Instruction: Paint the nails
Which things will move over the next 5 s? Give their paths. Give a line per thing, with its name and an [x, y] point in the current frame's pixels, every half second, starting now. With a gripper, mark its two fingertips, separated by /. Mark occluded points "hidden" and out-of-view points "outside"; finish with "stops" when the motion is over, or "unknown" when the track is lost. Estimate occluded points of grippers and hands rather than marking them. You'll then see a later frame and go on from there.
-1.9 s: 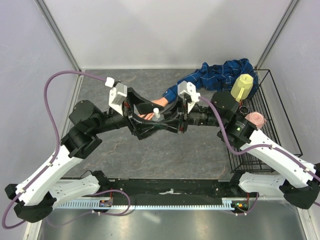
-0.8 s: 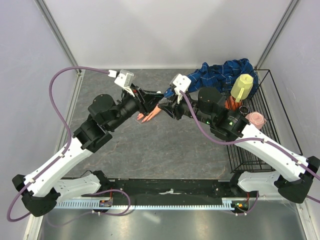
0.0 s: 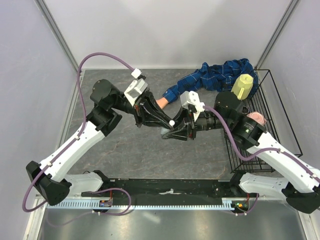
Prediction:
nail polish bottle with white cap: [167, 128] [163, 116] [161, 108] [162, 106] [161, 108] [160, 120] [160, 131] [160, 114] [161, 100] [161, 100] [162, 112]
robot's left gripper: [173, 126]/[173, 126] [164, 104]/[165, 122] [156, 93]/[162, 102] [160, 97]/[165, 103] [163, 101]/[164, 102] [163, 113]/[164, 115] [163, 127]/[161, 132] [142, 91]/[150, 101] [149, 89]/[157, 93] [158, 92]/[163, 94] [164, 100]/[164, 100]
robot's right gripper: [162, 136]/[161, 130] [159, 128]/[159, 123] [155, 115]/[157, 111] [156, 112]/[158, 108] [157, 113]/[159, 109] [157, 125]/[158, 120] [158, 139]/[156, 134] [157, 113]/[159, 108] [159, 107]/[162, 103] [159, 105]/[162, 101] [160, 111]/[162, 107]

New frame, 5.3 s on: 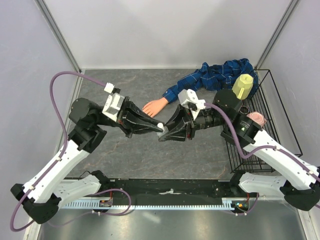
nail polish bottle with white cap: [162, 130] [162, 127] [162, 105] [162, 102] [163, 104] [163, 117] [162, 129] [162, 107] [162, 101] [162, 103] [160, 130]
robot's left gripper: [164, 128]/[164, 128] [163, 109]/[162, 131] [147, 91]/[153, 100] [157, 91]/[162, 97] [161, 95]/[164, 98] [168, 118]/[168, 118] [167, 124]/[161, 139] [147, 91]/[156, 100] [157, 91]/[163, 95] [163, 97]/[163, 97] [160, 139]/[160, 139]
robot's right gripper: [159, 137]/[158, 132] [159, 134]/[158, 129] [160, 111]/[162, 106] [160, 109]/[163, 105] [160, 109]/[162, 104] [162, 128]/[162, 122] [160, 142]/[158, 136] [160, 110]/[162, 105] [160, 106]/[163, 102] [159, 108]/[162, 104] [156, 148]/[155, 143]

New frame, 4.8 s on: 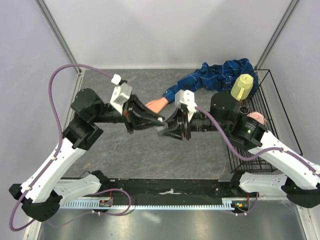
nail polish bottle with white cap: [161, 125] [159, 136] [161, 104] [162, 101] [163, 107] [161, 136] [158, 120] [160, 102] [164, 107] [168, 112] [168, 113]
robot's left gripper: [165, 122]/[165, 122] [161, 119]/[155, 143] [144, 89]/[153, 101] [157, 91]/[162, 96] [165, 101]/[165, 101] [159, 142]/[159, 142] [146, 100]/[151, 121] [153, 92]/[163, 102] [158, 94]/[163, 99] [166, 109]/[166, 109] [161, 120]/[157, 140]
robot's right gripper: [158, 132]/[159, 127] [157, 143]/[156, 138] [159, 109]/[162, 105] [160, 105]/[163, 101] [160, 109]/[162, 104] [158, 151]/[156, 145] [156, 123]/[157, 118] [159, 107]/[162, 102] [160, 105]/[163, 101] [163, 115]/[165, 110] [162, 141]/[161, 136]

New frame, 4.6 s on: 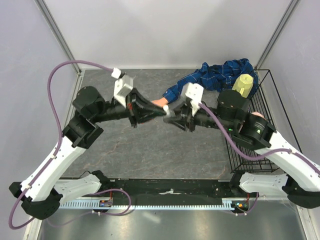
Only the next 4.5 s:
nail polish bottle with white cap: [169, 113] [168, 113] [167, 114] [166, 113] [160, 109] hidden hidden hidden hidden [101, 106]
robot's left gripper: [166, 113]/[166, 113] [160, 119]/[156, 140] [154, 99]/[159, 108] [163, 105]/[168, 111] [167, 108]/[168, 109] [126, 88]/[128, 88] [97, 94]/[99, 93] [94, 100]/[95, 100] [96, 103]/[98, 102] [92, 104]/[102, 96]
robot's right gripper: [163, 119]/[165, 114] [162, 140]/[161, 134] [163, 123]/[165, 118] [163, 119]/[165, 115] [163, 119]/[166, 115] [173, 118]/[189, 105] [180, 121]/[196, 108] [181, 121]/[197, 109] [180, 121]/[196, 110] [184, 118]/[202, 108]

